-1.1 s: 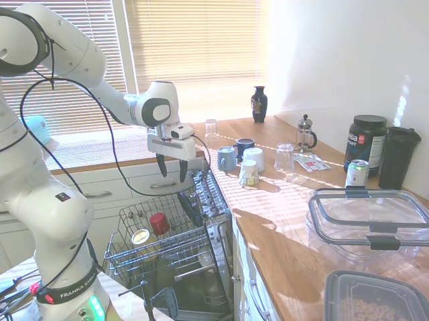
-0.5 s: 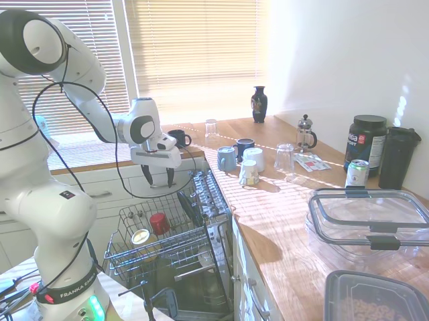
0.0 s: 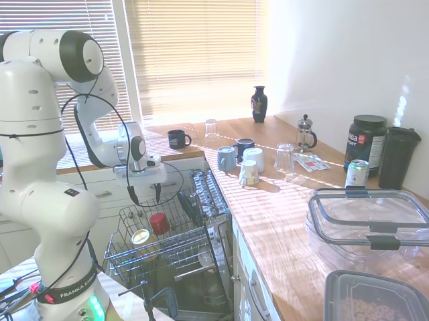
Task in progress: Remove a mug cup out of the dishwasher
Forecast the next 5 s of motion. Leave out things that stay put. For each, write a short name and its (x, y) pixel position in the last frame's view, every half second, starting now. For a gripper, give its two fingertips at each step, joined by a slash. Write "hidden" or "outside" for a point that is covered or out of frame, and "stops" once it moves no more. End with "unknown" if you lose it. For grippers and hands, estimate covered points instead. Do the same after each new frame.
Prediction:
yellow mug: (145, 245) (145, 245) (145, 245) (145, 245) (146, 245) (146, 246) (146, 246) (145, 242) (148, 225) (163, 205) (173, 187)
gripper: (158, 201)/(139, 204) (151, 217)/(132, 221) (152, 232)/(134, 236) (152, 235)/(134, 239) (155, 235)/(138, 240) (154, 239)/(144, 241) (153, 240)/(150, 240) (153, 238)/(150, 238) (154, 218)/(152, 218) (169, 196)/(168, 196) (179, 179)/(177, 179)

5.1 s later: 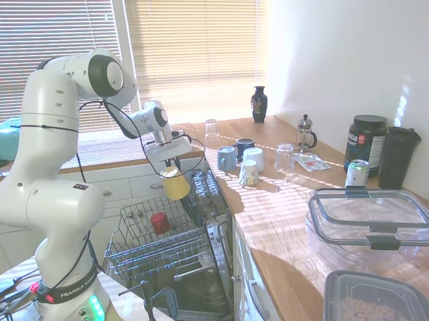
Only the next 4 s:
yellow mug: (175, 183) (191, 173) (212, 171) (231, 174) (250, 176) (262, 177) (267, 176) stops
gripper: (181, 175)/(179, 176) (199, 163)/(197, 164) (218, 160)/(216, 160) (236, 165)/(234, 165) (258, 168)/(256, 168) (271, 173)/(269, 173) (274, 171)/(272, 171) (277, 169)/(268, 170) (281, 143)/(262, 146)

